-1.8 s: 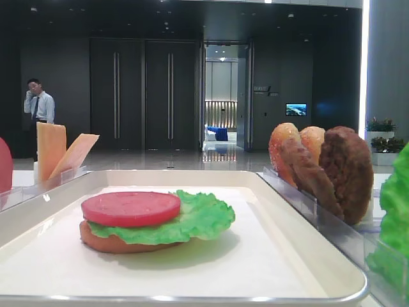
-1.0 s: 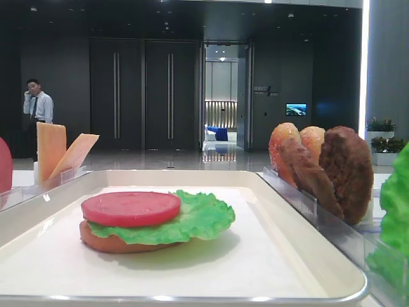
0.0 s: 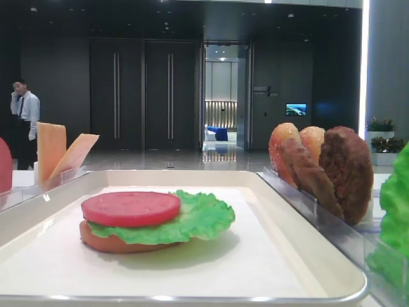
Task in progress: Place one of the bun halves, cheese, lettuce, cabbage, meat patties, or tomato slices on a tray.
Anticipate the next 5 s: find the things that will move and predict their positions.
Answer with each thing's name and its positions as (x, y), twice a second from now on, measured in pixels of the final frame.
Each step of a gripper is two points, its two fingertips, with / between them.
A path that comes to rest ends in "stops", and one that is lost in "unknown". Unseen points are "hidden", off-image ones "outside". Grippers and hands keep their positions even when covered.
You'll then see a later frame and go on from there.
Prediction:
brown meat patty: (312, 179) (312, 179) (312, 179) (312, 179) (312, 179) (312, 179) (312, 179) (312, 179) (310, 178) (309, 179) (320, 177)
robot's right gripper: outside outside outside outside outside (335, 54)/(377, 56) (269, 106)/(309, 107) (275, 142)/(314, 140) (285, 139)/(323, 138) (260, 142)/(299, 144) (300, 172)/(329, 167)

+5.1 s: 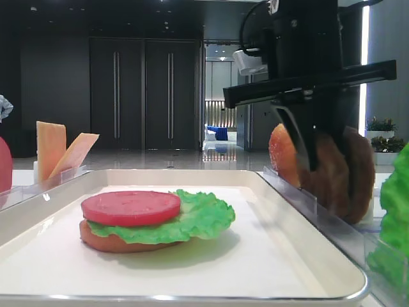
brown meat patty: (325, 176) (251, 108) (228, 48) (223, 30) (114, 32) (120, 81) (126, 152) (116, 162) (120, 161) (137, 184) (145, 194)
robot's right gripper: (313, 170)/(326, 167) (249, 110)/(259, 109) (215, 42)/(225, 43) (235, 17)/(247, 20) (109, 6)/(123, 15) (121, 51)/(134, 59) (126, 132)/(138, 138) (116, 144)/(129, 150) (117, 142)/(139, 152) (118, 147)/(171, 165) (163, 163)/(215, 173)

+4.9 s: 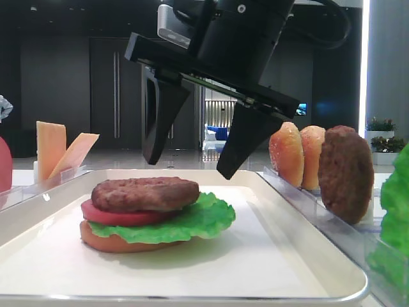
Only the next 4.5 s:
robot's right gripper: (162, 164)/(214, 173) (178, 50)/(228, 71) (329, 67)/(376, 74) outside outside outside outside outside outside outside

